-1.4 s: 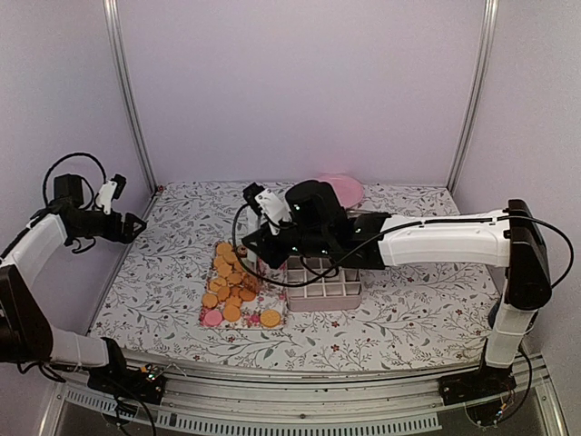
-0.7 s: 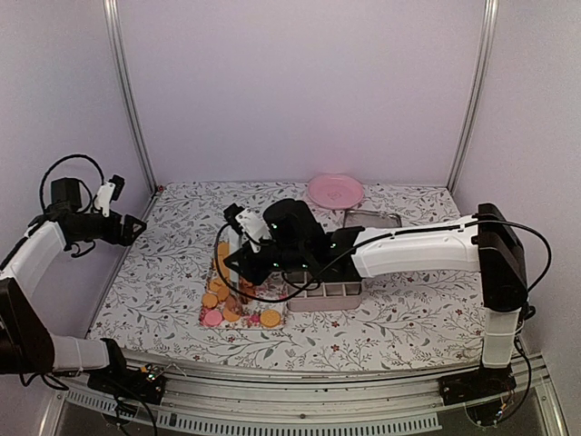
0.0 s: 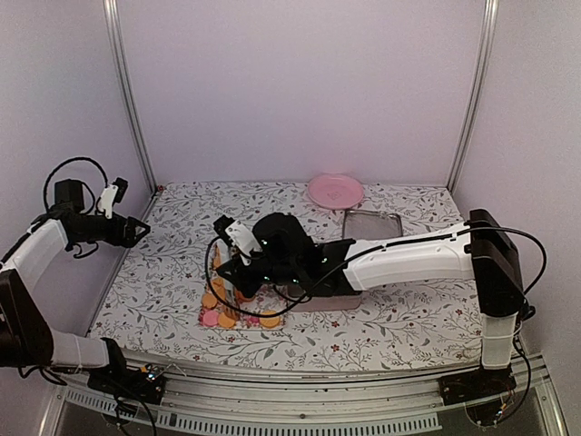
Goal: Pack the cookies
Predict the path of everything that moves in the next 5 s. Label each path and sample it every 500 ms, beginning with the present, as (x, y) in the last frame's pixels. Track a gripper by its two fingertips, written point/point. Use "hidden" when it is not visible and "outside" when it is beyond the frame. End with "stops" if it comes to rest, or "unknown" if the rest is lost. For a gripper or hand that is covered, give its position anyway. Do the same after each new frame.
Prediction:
white-handled tongs: (227, 278) (235, 270) (243, 263) (272, 223) (296, 206) (293, 212) (278, 215) (263, 218) (229, 253) (224, 269) (224, 267)
round orange cookie: (227, 319) (236, 308) (244, 298) (265, 259) (287, 242) (294, 247) (295, 248) (295, 249) hidden hidden hidden
robot's right gripper: (218, 273)/(224, 267) (224, 270)/(230, 265) (226, 260)/(232, 254) (260, 207)/(266, 201) (295, 199)/(301, 194) (293, 210)/(299, 205) (291, 216)/(299, 210) (280, 211)/(290, 202) (214, 251)/(224, 239) (213, 263)/(224, 251) (210, 258)/(219, 248)

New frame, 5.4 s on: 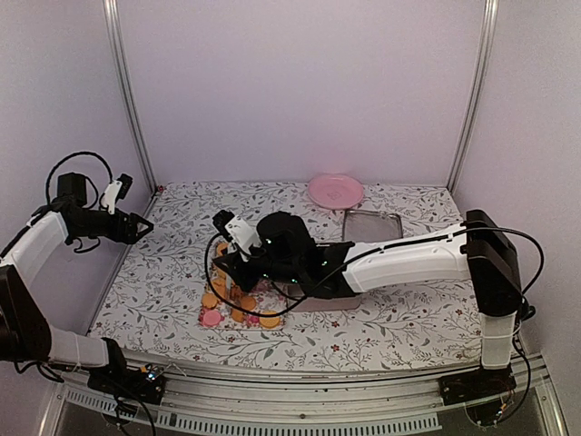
white-handled tongs: (231, 272) (236, 267) (240, 270) (242, 274) (245, 278) (249, 266) (295, 221) (318, 215) (319, 227) (321, 220) (324, 213)
scalloped orange cookie: (238, 314) (241, 314) (243, 313) (243, 314) (246, 316) (249, 304) (288, 255) (311, 247) (314, 259) (313, 262) (312, 265)
robot's right gripper: (217, 260)/(225, 252) (221, 252)/(229, 244) (228, 249)/(235, 242) (227, 256)/(239, 246) (231, 259)/(236, 255) (232, 255)/(238, 250) (277, 182)/(284, 178) (306, 196)/(312, 192) (302, 206)/(308, 202) (301, 207)/(308, 202) (307, 186)/(314, 182)

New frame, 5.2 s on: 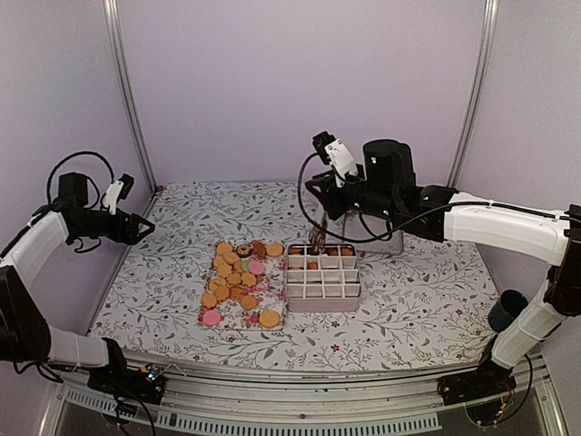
white-handled tongs: (324, 212) (288, 230) (251, 249) (247, 253) (249, 256) (246, 254) (241, 248) (236, 243) (231, 237) (229, 230) (223, 210)
robot's left gripper: (133, 220)/(154, 227) (133, 220)/(154, 228) (134, 220)/(154, 228) (133, 219)/(154, 228) (134, 219)/(155, 228) (172, 234)/(184, 251) (207, 245)/(203, 270) (214, 263)/(209, 277) (213, 277)/(213, 278) (213, 274)/(213, 274) (209, 254)/(209, 254)
robot's right gripper: (307, 185)/(314, 180) (245, 211)/(251, 205) (227, 236)/(233, 230) (225, 241)/(233, 232) (228, 246)/(237, 237) (232, 247)/(239, 240) (219, 217)/(225, 210) (210, 206)/(215, 199) (210, 200)/(216, 192) (230, 206)/(251, 186) (242, 222)/(260, 208)

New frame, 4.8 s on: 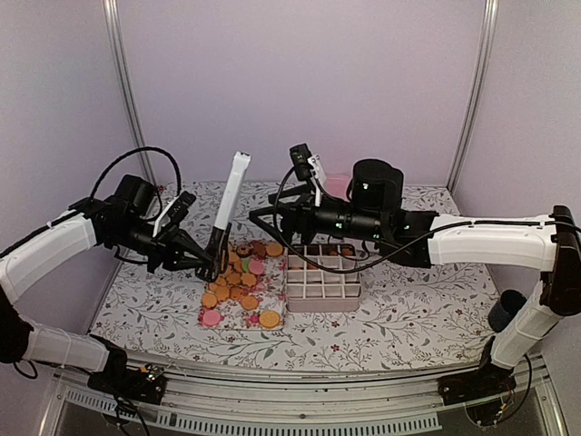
white-handled tongs: (225, 216) (222, 204) (220, 201) (219, 200) (219, 200) (218, 199) (216, 197) (216, 197) (216, 196) (219, 189) (222, 182)
robot's left gripper: (211, 262)/(211, 262) (209, 251)/(209, 251) (207, 250)/(207, 250) (206, 248)/(206, 248) (206, 248)/(206, 248) (206, 248)/(206, 248) (205, 247)/(204, 247) (205, 247)/(204, 247) (205, 246)/(205, 246) (205, 241)/(205, 241) (195, 217)/(195, 217)
robot's right gripper: (251, 215)/(270, 200) (222, 215)/(239, 203) (210, 207)/(226, 196) (233, 221)/(246, 211) (219, 204)/(230, 195) (219, 208)/(228, 199) (227, 211)/(235, 203) (222, 212)/(230, 204) (214, 203)/(218, 200) (226, 197)/(227, 196) (232, 182)/(233, 181)

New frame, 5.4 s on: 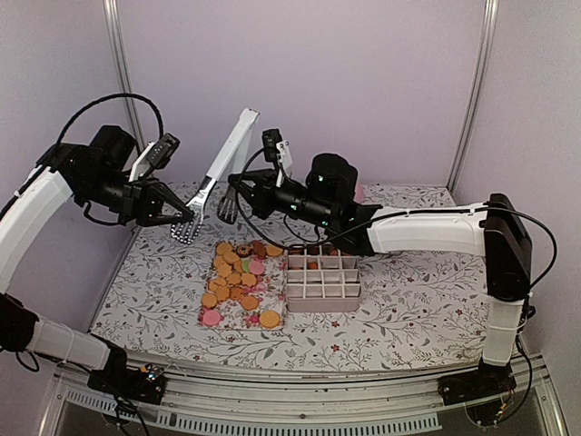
white-handled tongs: (222, 175) (235, 204) (234, 211) (234, 214) (234, 214) stops
robot's left gripper: (191, 217)/(190, 217) (199, 243)/(199, 243) (202, 246)/(201, 246) (207, 253)/(207, 253) (209, 252)/(209, 252) (208, 254)/(208, 254) stops
robot's right gripper: (236, 179)/(238, 178) (258, 215)/(276, 202) (268, 226)/(277, 211) (245, 216)/(253, 195) (234, 214)/(243, 197) (228, 212)/(238, 197) (229, 215)/(242, 199) (239, 223)/(247, 207) (239, 217)/(244, 199) (232, 194)/(239, 178) (226, 203)/(233, 192)

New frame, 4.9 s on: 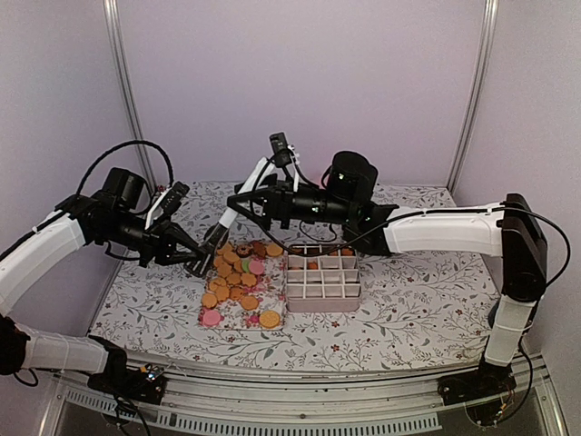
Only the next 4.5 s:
white-handled tongs: (231, 216) (231, 220) (234, 226) (241, 233) (246, 239) (250, 248) (252, 251) (254, 249) (260, 241) (265, 238)
robot's left gripper: (205, 255)/(205, 255) (205, 256)/(205, 256) (205, 259)/(205, 259) (208, 250)/(207, 258) (191, 245)/(199, 262) (157, 243)/(170, 256) stops
robot's right gripper: (227, 204)/(235, 193) (231, 202)/(236, 196) (233, 211)/(236, 204) (238, 225)/(242, 220) (239, 229)/(247, 223) (239, 249)/(249, 241) (242, 244)/(252, 236) (241, 245)/(250, 239) (246, 240)/(254, 235) (258, 231)/(265, 227)

